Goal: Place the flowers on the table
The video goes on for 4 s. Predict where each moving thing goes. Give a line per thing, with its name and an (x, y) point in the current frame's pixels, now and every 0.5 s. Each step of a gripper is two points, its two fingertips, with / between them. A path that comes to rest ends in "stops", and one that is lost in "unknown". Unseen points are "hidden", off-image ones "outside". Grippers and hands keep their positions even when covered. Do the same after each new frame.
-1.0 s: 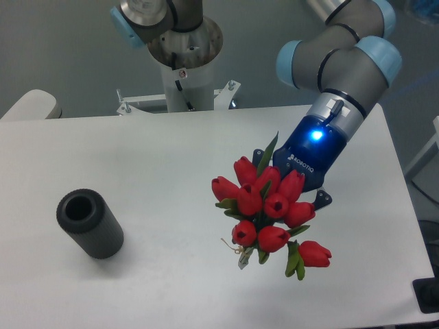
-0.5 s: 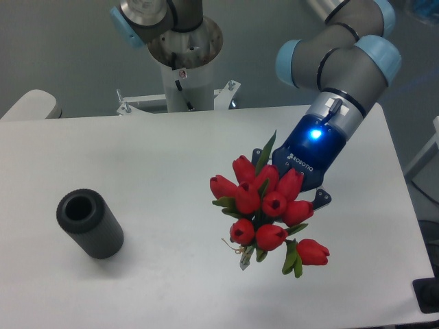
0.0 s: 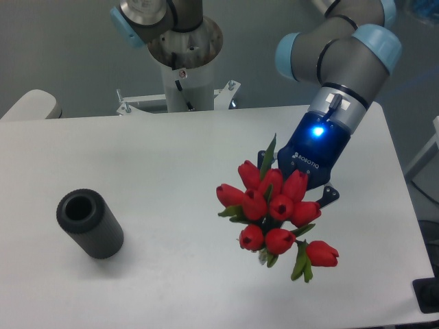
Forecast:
red tulip bouquet: (274, 216) (270, 218) (262, 213) (250, 209) (235, 204) (227, 207) (225, 210) stops
gripper: (275, 231)/(258, 220) (285, 224)/(270, 216) (282, 209)/(270, 202) (269, 200)/(259, 192) (251, 198)/(244, 189) (241, 205)/(231, 191) (260, 221)/(239, 194) (267, 237)/(240, 210) (259, 261)/(229, 231)

